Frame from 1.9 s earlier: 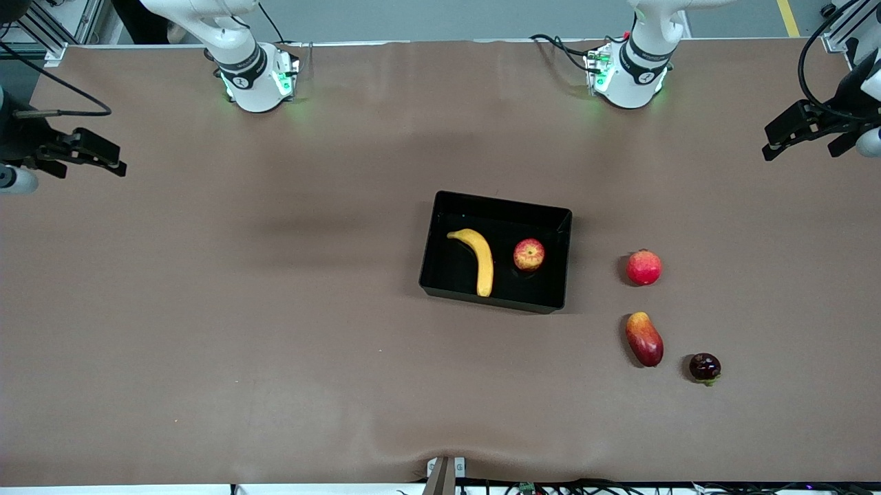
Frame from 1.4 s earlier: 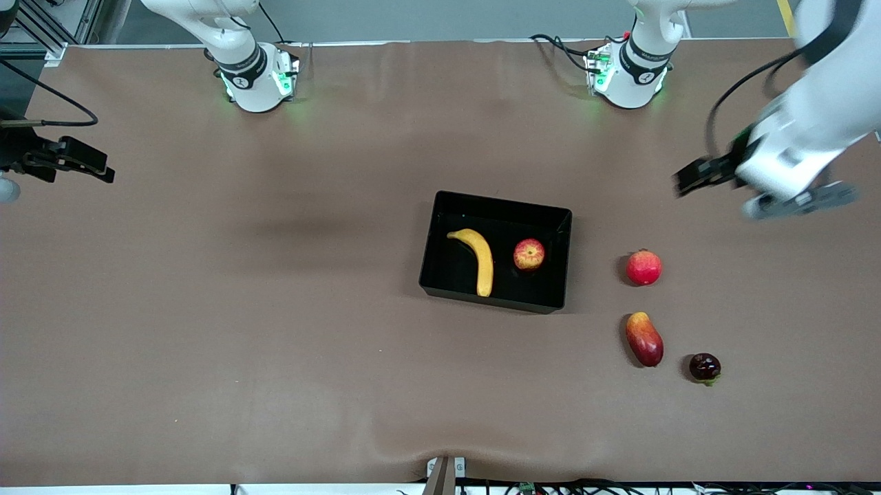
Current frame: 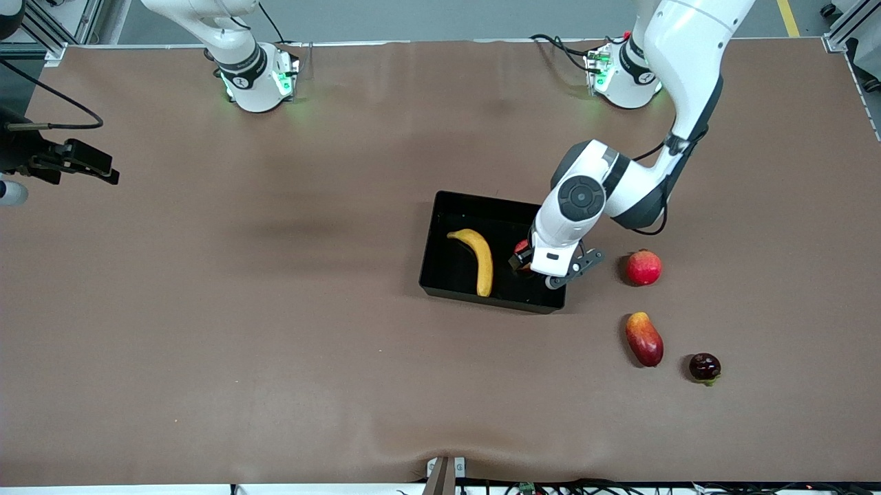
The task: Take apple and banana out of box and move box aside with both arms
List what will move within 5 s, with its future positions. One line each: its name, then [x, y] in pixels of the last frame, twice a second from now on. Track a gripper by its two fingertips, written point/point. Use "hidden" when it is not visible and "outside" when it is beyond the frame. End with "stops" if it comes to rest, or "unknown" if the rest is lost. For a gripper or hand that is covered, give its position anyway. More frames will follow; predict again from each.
red-yellow apple: [529, 254] [529, 254] [530, 254] [587, 260] [679, 275] [721, 299] [733, 314] stops
robot's left gripper: [519, 263]/[550, 244] [516, 267]/[545, 248] [516, 267]/[539, 252] [555, 264]/[584, 247] [663, 284]/[696, 272] [715, 307]/[746, 302] [722, 319]/[752, 322] [725, 321]/[765, 325] [694, 289]/[737, 290] [554, 260]/[596, 258] [480, 245]/[518, 250]
robot's right gripper: [61, 179]/[115, 179] [62, 179]/[116, 179] [62, 178]/[116, 178] [54, 176]/[107, 178] [56, 180]/[109, 181] [73, 188]/[126, 187] [76, 193]/[130, 192] [75, 193]/[128, 192] [73, 193]/[126, 193] [74, 193]/[127, 192] [87, 206]/[138, 204]

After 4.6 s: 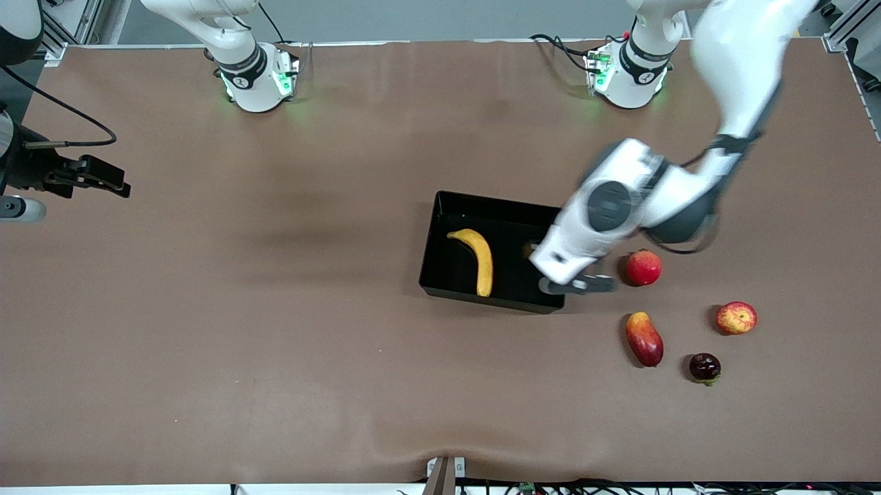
yellow banana: [478, 257] [478, 257] [478, 257] [475, 259] [476, 263] [500, 267] [604, 268] [665, 269] [701, 272] [686, 281] [687, 293]
robot's left gripper: [540, 258]/[582, 256] [476, 245]/[513, 250] [463, 253]/[497, 255] [468, 256]/[482, 257] [471, 263]/[486, 264] [491, 267]/[507, 267] [606, 270]/[625, 271] [687, 265]/[704, 266] [694, 275]/[709, 276] [682, 283]/[697, 285] [683, 296]/[701, 299]
robot's right gripper: [74, 193]/[127, 192] [94, 212]/[145, 210] [199, 265]/[246, 259] [214, 267]/[260, 263] [222, 271]/[268, 267] [260, 299]/[304, 292] [314, 312]/[353, 300] [358, 289]/[396, 278] [387, 265]/[424, 255] [413, 244]/[445, 237] [432, 237]/[436, 237]

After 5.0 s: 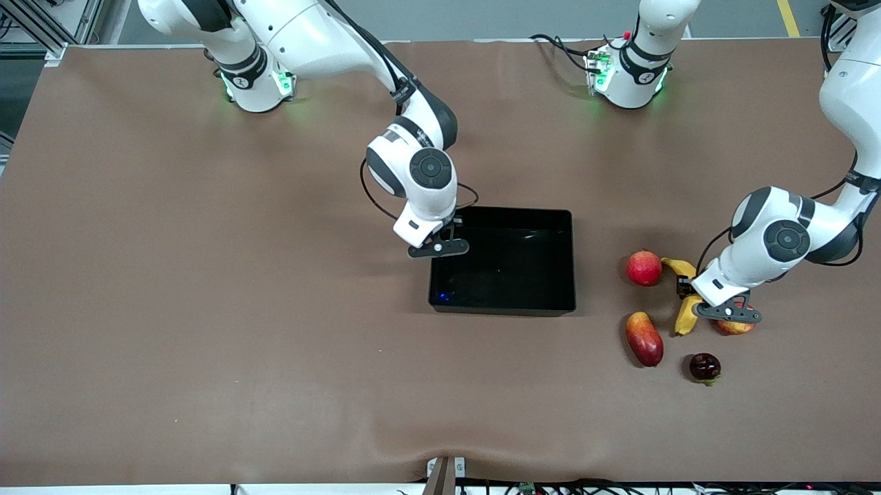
black rectangular box: [501, 261] [479, 276] [363, 305] [260, 318] [182, 306] [147, 303] [155, 310] stops
robot's left gripper: [683, 296]/[701, 298] [685, 298]/[723, 302] [731, 276]/[778, 278] [774, 258]/[829, 258] [746, 250]/[804, 255] [688, 256]/[749, 262] [689, 239]/[748, 237] [727, 203]/[788, 198] [749, 169]/[808, 165] [754, 167]/[814, 165] [761, 166]/[821, 165]
robot's right gripper: [432, 237]/[436, 237] [409, 254]/[411, 254] [303, 286]/[305, 286] [189, 289]/[191, 289] [109, 274]/[111, 274] [87, 277]/[89, 277] [99, 284]/[106, 284] [51, 306]/[87, 305] [70, 285]/[112, 285] [68, 204]/[115, 205] [62, 179]/[112, 179]

